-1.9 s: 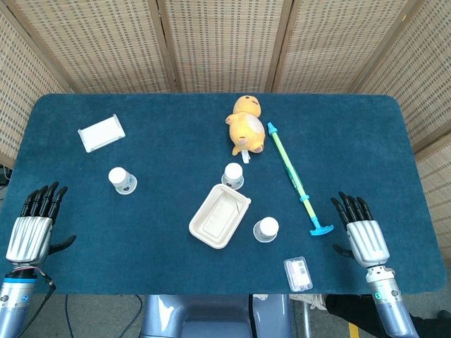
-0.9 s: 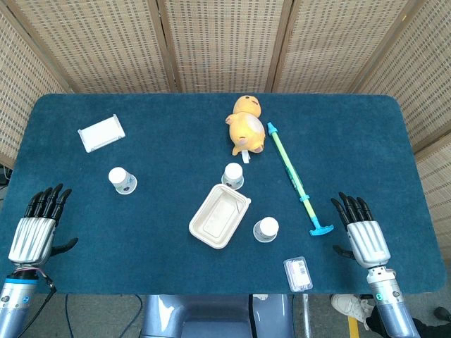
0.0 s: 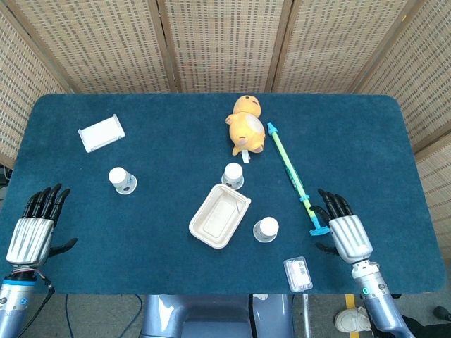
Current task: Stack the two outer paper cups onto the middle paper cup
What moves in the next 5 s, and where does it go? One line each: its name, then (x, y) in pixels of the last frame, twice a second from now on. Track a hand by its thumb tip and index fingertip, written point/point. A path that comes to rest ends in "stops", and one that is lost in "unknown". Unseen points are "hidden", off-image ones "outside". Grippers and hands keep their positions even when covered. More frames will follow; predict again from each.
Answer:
white paper cup: (266, 230) (266, 230) (266, 230) (265, 232) (265, 232) (265, 222) (263, 193) (253, 180) (239, 174) (230, 169) (232, 168)
left robot hand: (77, 239)/(70, 189) (76, 238)/(69, 188) (77, 238)/(70, 189) (77, 238)/(70, 189) (77, 238)/(70, 188) (76, 237)/(69, 187) (76, 237)/(68, 187) (75, 236)/(67, 186) (73, 235)/(64, 185) stops
right robot hand: (316, 244)/(310, 208) (293, 244)/(286, 211) (281, 246)/(273, 214) (275, 243)/(269, 219) (274, 241)/(269, 220) (274, 231)/(269, 210) (272, 202)/(269, 180) (261, 189)/(259, 168) (248, 182)/(244, 161) (238, 177)/(235, 156) (242, 175)/(238, 154)

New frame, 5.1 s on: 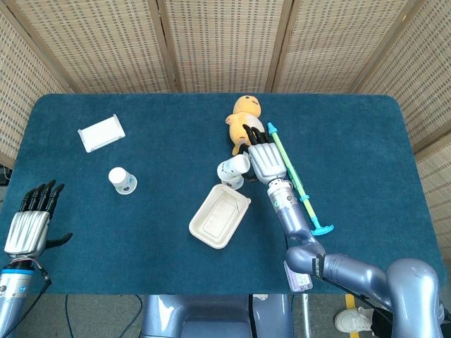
left robot hand: (72, 234)/(63, 184) (73, 234)/(65, 184) (74, 234)/(65, 184) (74, 235)/(65, 185) (72, 235)/(64, 185) (73, 234)/(65, 185) (85, 213)/(78, 163) (96, 186)/(98, 155) (109, 189)/(113, 158) (112, 191)/(116, 170) (121, 187)/(124, 165)
right robot hand: (243, 175)/(240, 154) (247, 174)/(244, 152) (250, 176)/(247, 155) (254, 182)/(249, 155) (267, 189)/(258, 148) (300, 211)/(294, 165) (330, 232)/(327, 187) (335, 229)/(335, 183) stops

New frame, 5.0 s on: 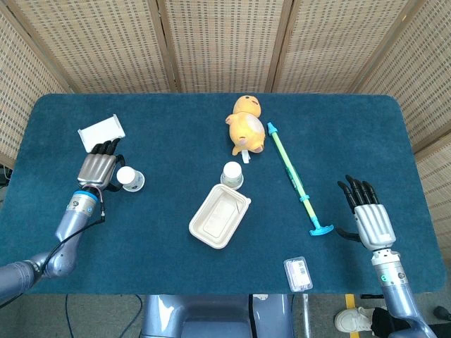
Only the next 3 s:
white paper cup: (130, 179) (184, 164) (222, 163) (230, 166) (232, 171) stops
left robot hand: (121, 187)/(124, 165) (171, 173)/(177, 150) (210, 172)/(218, 149) (221, 174)/(229, 152) (224, 177)/(233, 152) (208, 181)/(218, 147) (181, 185)/(191, 139)
right robot hand: (336, 229)/(338, 182) (340, 226)/(343, 179) (345, 223)/(352, 175) (350, 220)/(359, 173) stops

